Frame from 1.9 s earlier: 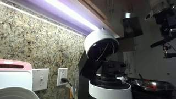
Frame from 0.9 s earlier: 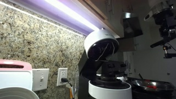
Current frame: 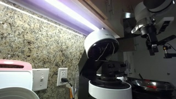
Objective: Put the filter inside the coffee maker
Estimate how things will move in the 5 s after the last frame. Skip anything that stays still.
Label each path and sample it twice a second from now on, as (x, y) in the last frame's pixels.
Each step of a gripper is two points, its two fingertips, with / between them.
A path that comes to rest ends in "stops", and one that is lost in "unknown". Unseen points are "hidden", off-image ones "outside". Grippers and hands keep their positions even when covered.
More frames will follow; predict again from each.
gripper: (153, 55)/(156, 52) (144, 63)/(145, 62) (139, 68)/(138, 65) (137, 68)/(136, 63) (137, 68)/(136, 63) (140, 76)/(138, 71) (141, 90)/(139, 87) (134, 97)/(130, 94) outside outside outside

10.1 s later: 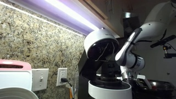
mesh coffee filter basket: hidden hidden hidden hidden hidden hidden (146, 98) (139, 95) (137, 90) (137, 80) (135, 73)
gripper: outside outside outside outside outside outside (148, 98)/(148, 98) (135, 90)/(135, 90) (133, 85)/(133, 85) (134, 75)/(134, 75) (133, 68)/(133, 68)

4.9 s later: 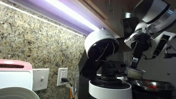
mesh coffee filter basket: (135, 73) (132, 73) (131, 72) (130, 71) (120, 69) (114, 68) (111, 69) (108, 74) (109, 76) stops
gripper: (133, 68)/(133, 68) (129, 68)/(130, 67) (129, 68)/(129, 68) (128, 67)/(128, 67) (117, 65)/(117, 64) (114, 67)/(114, 67) (111, 69)/(111, 69) (108, 71)/(108, 70) (110, 74)/(108, 66) (118, 76)/(118, 66) (134, 78)/(137, 70)

